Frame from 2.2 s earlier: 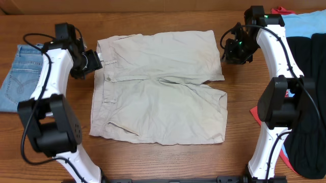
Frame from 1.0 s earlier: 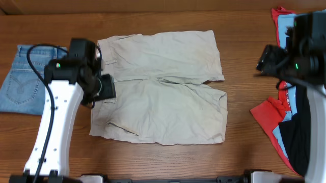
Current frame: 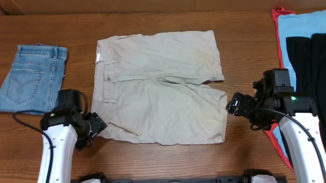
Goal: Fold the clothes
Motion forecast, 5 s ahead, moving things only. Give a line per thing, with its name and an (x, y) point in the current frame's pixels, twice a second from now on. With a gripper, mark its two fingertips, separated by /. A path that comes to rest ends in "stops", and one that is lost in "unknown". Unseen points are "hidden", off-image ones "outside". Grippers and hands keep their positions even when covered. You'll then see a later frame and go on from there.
beige shorts: (159, 88) (159, 88) (159, 88) (159, 88) (159, 88) (159, 89) (159, 89) (159, 91) (159, 83) (163, 84) (165, 79)
robot's left gripper: (87, 141)/(101, 127) (88, 140)/(100, 125) (94, 138)/(101, 129) (98, 133)/(99, 132) (94, 125)/(95, 125) (96, 132)/(97, 132) (97, 133)/(97, 133) (98, 137)/(98, 137) (92, 127)/(92, 127) (91, 130)/(91, 130) (89, 112)/(89, 112)
robot's right gripper: (227, 108)/(250, 119) (226, 108)/(249, 119) (226, 108)/(249, 119) (225, 110)/(248, 121) (212, 127)/(231, 141) (210, 136)/(224, 149) (214, 135)/(219, 142) (217, 139)/(217, 139) (242, 96)/(242, 96) (258, 89)/(258, 89) (249, 67)/(249, 67)

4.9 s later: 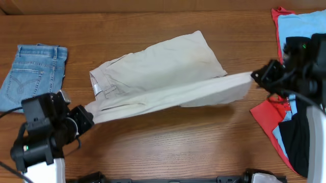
robot's left gripper: (89, 116)/(89, 116) (89, 99)/(89, 99) (86, 86)/(88, 84) (88, 78)/(90, 75) (86, 74)/(90, 70) (84, 75)/(86, 72) (109, 86)/(111, 85) (111, 94)/(114, 92) (111, 96)/(115, 94) (111, 97)/(115, 95) (111, 99)/(114, 98)
robot's right gripper: (253, 73)/(253, 73) (232, 44)/(232, 44) (219, 39)/(219, 39) (216, 38)/(216, 38) (212, 28)/(219, 30) (213, 40)/(222, 42) (222, 66)/(236, 71) (214, 73)/(227, 78) (212, 69)/(223, 74) (219, 72)/(221, 73) (230, 95)/(230, 95)

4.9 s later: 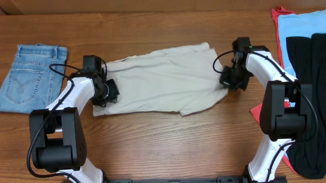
beige shorts: (161, 82) (163, 86) (163, 87) (164, 87) (163, 88) (163, 89) (162, 89) (150, 90) (132, 90) (125, 88) (128, 88)
robot's left gripper: (111, 98)/(115, 96) (108, 101)/(111, 99) (100, 98)/(106, 95) (86, 94)/(102, 86) (89, 97)/(106, 89) (96, 92)/(108, 87) (103, 90)/(103, 90) (75, 91)/(75, 91) (72, 85)/(72, 84) (72, 77)/(72, 77) (79, 74)/(80, 74)
robot's right gripper: (227, 89)/(227, 90) (233, 98)/(233, 98) (235, 89)/(241, 92) (225, 66)/(232, 68) (191, 71)/(199, 71) (184, 77)/(192, 76) (184, 77)/(192, 76) (188, 74)/(193, 74) (151, 81)/(152, 81) (130, 95)/(131, 94) (121, 103)/(122, 102)

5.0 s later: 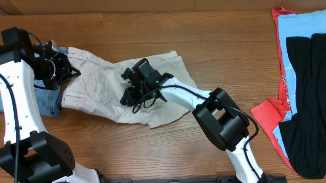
beige shorts: (128, 88) (130, 86) (130, 84) (134, 84) (141, 85) (147, 86) (151, 85) stops
robot's left gripper: (79, 74)/(80, 74) (96, 66)/(97, 65) (92, 53)/(93, 53) (101, 58)/(102, 57) (114, 59)/(114, 59) (134, 56)/(135, 56) (140, 57)/(141, 57) (140, 57)/(140, 57) (141, 64)/(142, 63) (147, 63)/(148, 63) (145, 66)/(157, 62)
robot's right gripper: (121, 103)/(122, 102) (116, 107)/(117, 107) (111, 103)/(112, 103) (136, 93)/(137, 93) (181, 75)/(183, 76) (190, 81)/(192, 81) (191, 82)/(193, 82) (178, 87)/(179, 87) (173, 91)/(174, 91) stops

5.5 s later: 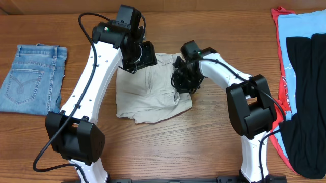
beige shorts: (153, 88) (153, 88) (153, 88) (153, 87) (152, 88) (154, 88) (156, 88) (156, 88) (156, 88) (156, 96) (156, 99)
robot's left gripper: (144, 66)/(156, 62) (131, 63)/(146, 61) (124, 63)/(139, 61) (123, 63)/(138, 61) (123, 63)/(138, 61) (123, 64)/(138, 63) (123, 63)/(138, 61) (124, 48)/(140, 49) (124, 56)/(138, 57) (121, 84)/(130, 85) (118, 99)/(127, 99)
robot's right gripper: (176, 92)/(177, 92) (192, 64)/(205, 64) (174, 85)/(188, 83) (170, 90)/(180, 88) (175, 95)/(175, 95) (185, 92)/(185, 92) (187, 98)/(188, 98) (191, 85)/(197, 84) (175, 87)/(182, 87) (176, 107)/(183, 107) (191, 87)/(198, 86)

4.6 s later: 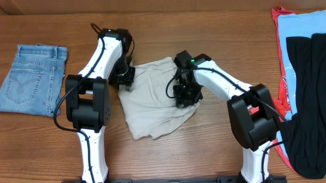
beige shorts: (156, 99) (156, 99) (155, 99) (154, 99) (156, 102) (157, 101) (157, 100) (154, 99) (139, 93) (95, 89) (63, 74)
robot's left gripper: (119, 91)/(128, 91) (119, 96)/(128, 96) (120, 52)/(140, 55) (127, 82)/(141, 84) (124, 102)/(137, 102) (129, 82)/(145, 81) (130, 78)/(147, 77) (142, 78)/(144, 78) (118, 72)/(120, 71) (65, 71)/(66, 71) (30, 58)/(32, 58)
robot's right gripper: (179, 104)/(185, 103) (192, 88)/(199, 87) (191, 77)/(202, 77) (180, 105)/(185, 105) (183, 96)/(187, 97) (186, 94)/(190, 94) (186, 94)/(190, 94) (186, 94)/(190, 94) (196, 84)/(200, 85) (203, 72)/(209, 73) (204, 75)/(209, 75)

